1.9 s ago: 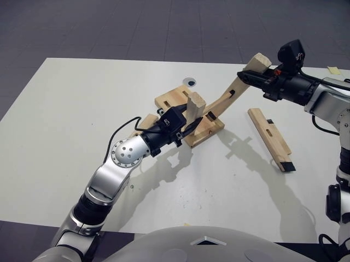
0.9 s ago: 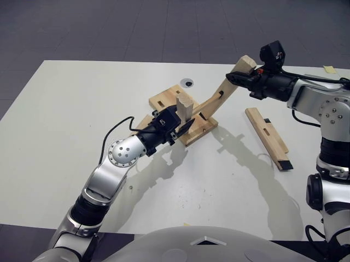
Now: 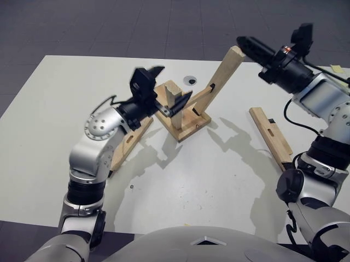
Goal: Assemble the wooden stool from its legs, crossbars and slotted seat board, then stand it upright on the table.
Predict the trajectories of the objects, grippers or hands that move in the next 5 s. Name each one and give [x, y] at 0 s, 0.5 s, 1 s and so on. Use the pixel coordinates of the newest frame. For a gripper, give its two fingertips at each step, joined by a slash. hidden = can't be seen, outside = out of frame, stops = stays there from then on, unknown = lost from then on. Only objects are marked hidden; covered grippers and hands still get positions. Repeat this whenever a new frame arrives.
slotted wooden seat board: [177, 110] [177, 111] [174, 110] [168, 108] [167, 108] [168, 108] [166, 109] [163, 111] [167, 112] [176, 112] [187, 118]
H-shaped wooden leg frame: [196, 94] [196, 94] [191, 94] [183, 94] [181, 94] [181, 94] [174, 97] [162, 102] [168, 100] [185, 101] [219, 91]
left gripper: [164, 67]/[192, 91] [146, 35]/[180, 53] [143, 25]/[179, 41] [150, 31]/[184, 45] [148, 30]/[183, 42] [107, 21]/[142, 19] [75, 37]/[112, 28] [66, 75]/[107, 71] [87, 80]/[129, 88] [118, 94]/[156, 107] [179, 66]/[207, 92]
right gripper: [237, 39]/[249, 37] outside outside [216, 27]/[229, 29] [182, 25]/[192, 25] outside outside [212, 84]/[235, 82] [206, 89]/[229, 88] [241, 80]/[274, 83] outside

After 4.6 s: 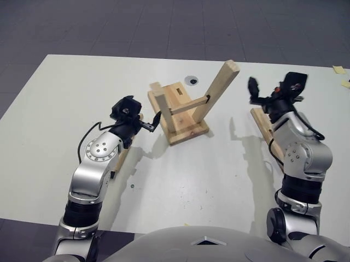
slotted wooden seat board: [178, 112] [189, 120] [190, 119] [208, 118] stops
H-shaped wooden leg frame: [189, 101] [226, 88] [227, 89] [223, 69] stops
slotted wooden leg with black tip: [273, 140] [273, 140] [273, 140] [273, 140] [273, 140] [273, 140] [264, 140] [258, 140] stops
short wooden crossbar: hidden [281, 138] [281, 138] [281, 138] [281, 138] [281, 138] [280, 137] [279, 137] [279, 137] [279, 129] [282, 79]
left gripper: [125, 98]/[161, 111] [193, 58]/[219, 87] [132, 59]/[164, 75] [136, 65]/[167, 82] [113, 64]/[147, 77] [111, 101]/[142, 115] [108, 110]/[138, 122] [109, 106]/[139, 117] [112, 105]/[141, 116] [114, 106]/[143, 117] [116, 101]/[145, 110]
right gripper: [250, 77]/[285, 81] outside [207, 80]/[211, 67] [231, 58]/[255, 50] [265, 104]/[290, 99] [281, 118]/[311, 114] [272, 132]/[300, 124] [264, 139]/[290, 130] [271, 140]/[288, 136] [275, 131]/[284, 128] [279, 79]/[287, 78]

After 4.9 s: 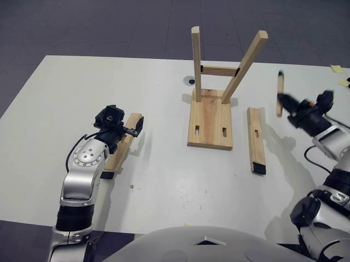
short wooden crossbar: [280, 93] [288, 19] [259, 37] [230, 54] [218, 61] [212, 64] [207, 68] [212, 72] [216, 75] [217, 72] [231, 56]
left gripper: [114, 106]/[144, 116] [121, 80]/[150, 85] [150, 73]/[179, 90] [180, 66]/[208, 96] [184, 63]/[212, 96] [182, 62]/[210, 94] [182, 61]/[207, 91] [186, 66]/[202, 83] [194, 74]/[199, 84] [188, 71]/[196, 76] [168, 48]/[194, 55]
right gripper: [278, 95]/[284, 94] [282, 15]/[297, 14] [255, 33]/[264, 35] [228, 52]/[231, 57] [217, 58]/[219, 65] [210, 62]/[212, 69] [206, 65]/[207, 74] [209, 69]/[209, 78] [213, 72]/[213, 81] [214, 69]/[213, 79] [232, 49]/[226, 63]

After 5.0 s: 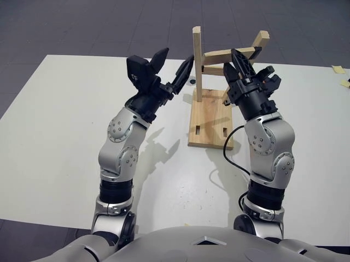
short wooden crossbar: [231, 56] [220, 59] [208, 62] [205, 62] [197, 48] [178, 61] [187, 55] [182, 46] [201, 68] [202, 68] [197, 61]
left gripper: [168, 48]/[194, 55] [183, 49]/[203, 57] [198, 50]/[212, 59] [201, 54]/[207, 57] [192, 38]/[198, 41] [174, 50]/[179, 51] [183, 40]/[189, 43] [179, 31]/[184, 34] [199, 54]/[205, 57] [202, 52]/[208, 56] [203, 35]/[208, 38]
right gripper: [232, 49]/[226, 63] [221, 52]/[215, 66] [210, 56]/[205, 69] [208, 57]/[203, 71] [209, 57]/[202, 80] [232, 53]/[273, 39] [206, 71]/[219, 88] [201, 75]/[189, 112] [205, 50]/[191, 89] [214, 58]/[203, 77] [209, 68]/[197, 79]

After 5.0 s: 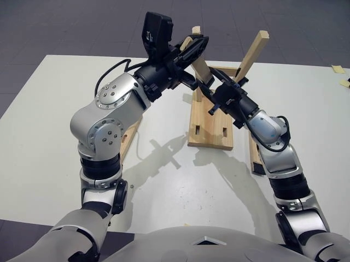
short wooden crossbar: [197, 61] [182, 59] [165, 62] [141, 86] [117, 110] [109, 120] [112, 121] [114, 122] [116, 121] [118, 123] [120, 125]
left gripper: [203, 35]/[208, 38] [190, 27]/[195, 29] [173, 26]/[178, 27] [143, 55]/[147, 56] [113, 84]/[117, 84] [102, 97]/[106, 96] [105, 98]/[109, 98] [108, 99]/[112, 99] [111, 98]/[115, 98] [115, 102]/[119, 103] [117, 105]/[122, 105]
right gripper: [209, 68]/[197, 79] [203, 73]/[189, 88] [201, 77]/[185, 95] [218, 77]/[196, 96] [235, 78]/[206, 97] [241, 79]/[209, 99] [240, 80]/[208, 100] [238, 82]/[207, 102] [236, 82]/[205, 103] [235, 81]/[204, 103] [235, 78]/[204, 100]

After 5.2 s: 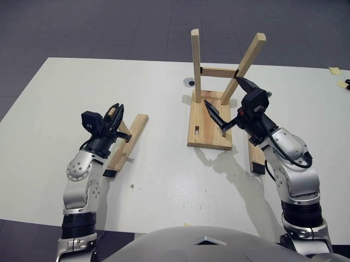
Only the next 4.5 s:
short wooden crossbar: [120, 124] [120, 121] [119, 122] [120, 122] [120, 123] [120, 123] [120, 127] [125, 128] [125, 130] [117, 127]
left gripper: [118, 104]/[123, 104] [113, 112]/[127, 112] [97, 44]/[120, 43] [125, 58]/[151, 61] [119, 56]/[144, 57] [114, 72]/[139, 75] [115, 74]/[142, 80] [115, 74]/[141, 77] [120, 94]/[144, 99] [75, 11]/[103, 2]

